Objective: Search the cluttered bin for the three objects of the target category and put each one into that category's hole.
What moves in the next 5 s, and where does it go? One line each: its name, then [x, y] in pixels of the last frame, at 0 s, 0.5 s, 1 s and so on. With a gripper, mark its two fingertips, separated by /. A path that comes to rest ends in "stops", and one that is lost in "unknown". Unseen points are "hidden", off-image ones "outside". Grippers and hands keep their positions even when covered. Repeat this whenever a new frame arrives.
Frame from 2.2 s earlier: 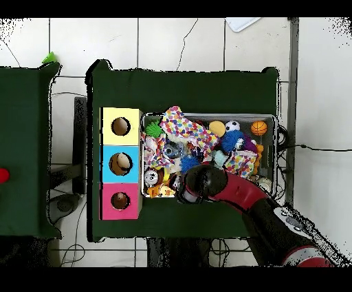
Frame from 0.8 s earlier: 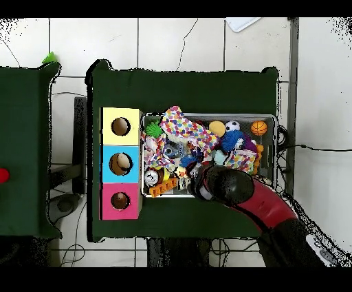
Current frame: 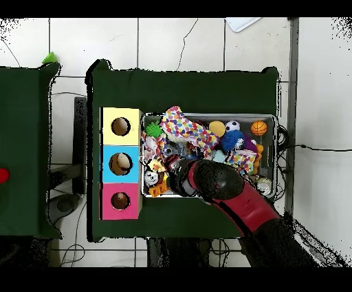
yellow plush duck: [158, 165] [139, 174] [127, 186] [120, 194] [116, 199] [113, 199] [112, 198] [114, 199] [117, 202] [117, 205] [117, 207]
gripper: [165, 166]/[165, 167] [147, 174]/[147, 175] [133, 188]/[134, 188] [129, 194]/[130, 194] [124, 198]/[125, 199] [120, 199]/[121, 199] [122, 195]/[123, 195] [124, 198]/[124, 199] [127, 201]/[127, 201] [127, 201]/[127, 202] [126, 206]/[127, 206]

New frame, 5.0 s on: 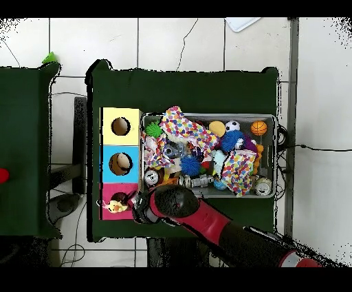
gripper: [126, 206]/[127, 206] [120, 207]/[128, 214] [118, 207]/[126, 214] [118, 207]/[126, 214] [124, 212]/[132, 219] [136, 216]/[145, 221] [152, 205]/[162, 209] [171, 190]/[181, 193] [187, 181]/[197, 185] [195, 176]/[205, 179] [199, 170]/[209, 173]

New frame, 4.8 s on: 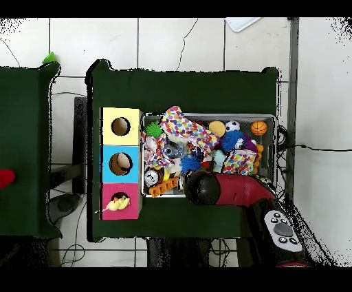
blue spiky ball: [190, 165] [190, 165] [192, 164] [192, 163] [194, 163] [194, 163] [195, 163] [195, 161] stops
gripper: [197, 174]/[207, 177] [201, 168]/[211, 170] [204, 164]/[214, 165] [208, 160]/[217, 161] [210, 158]/[220, 158] [211, 158]/[221, 157] [212, 156]/[222, 155] [212, 151]/[222, 149] [214, 146]/[223, 144] [218, 144]/[219, 144] [219, 143]/[219, 143]

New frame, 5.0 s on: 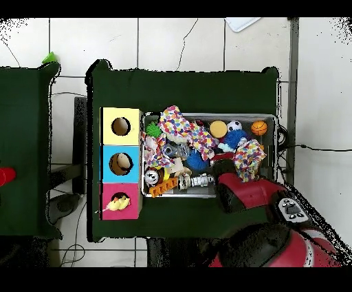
multicoloured pom-pom caterpillar: hidden [215, 160] [195, 171] [189, 174] [186, 176] [184, 178] [182, 180] [181, 187] [182, 202] [192, 220] [203, 226]
blue spiky ball: [197, 160] [197, 159] [186, 160] [183, 160] [183, 161] [184, 162] [186, 164] [185, 170] [182, 179] [184, 184] [187, 186]
gripper: [219, 143]/[219, 143] [217, 146]/[217, 146] [200, 158]/[200, 158] [193, 161]/[193, 161] [193, 167]/[193, 167] [192, 170]/[192, 170] [189, 175]/[189, 175] [187, 176]/[187, 176] [188, 188]/[188, 188] [202, 219]/[202, 219] [212, 221]/[212, 221]

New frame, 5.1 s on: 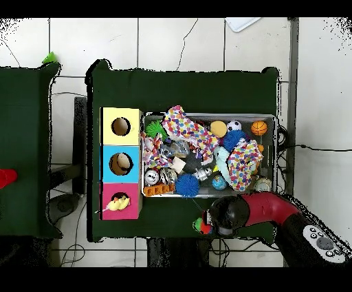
multicoloured pom-pom caterpillar: [204, 225] [208, 219] [208, 214] [211, 209] stops
gripper: [213, 220]/[213, 220] [218, 214]/[218, 214] [216, 208]/[222, 207] [216, 207]/[225, 207] [216, 208]/[226, 208] [213, 203]/[223, 206] [215, 198]/[225, 201] [213, 196]/[222, 199] [205, 204]/[215, 206] [203, 219]/[213, 221] [207, 224]/[217, 225]

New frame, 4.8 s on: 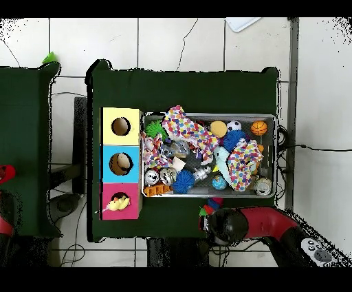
gripper: [205, 223]/[215, 224] [209, 224]/[219, 224] [209, 217]/[219, 217] [206, 218]/[216, 218] [204, 224]/[213, 225] [207, 221]/[216, 222] [208, 219]/[218, 219] [214, 217]/[223, 218] [212, 225]/[221, 229] [201, 228]/[209, 232] [199, 219]/[207, 223]

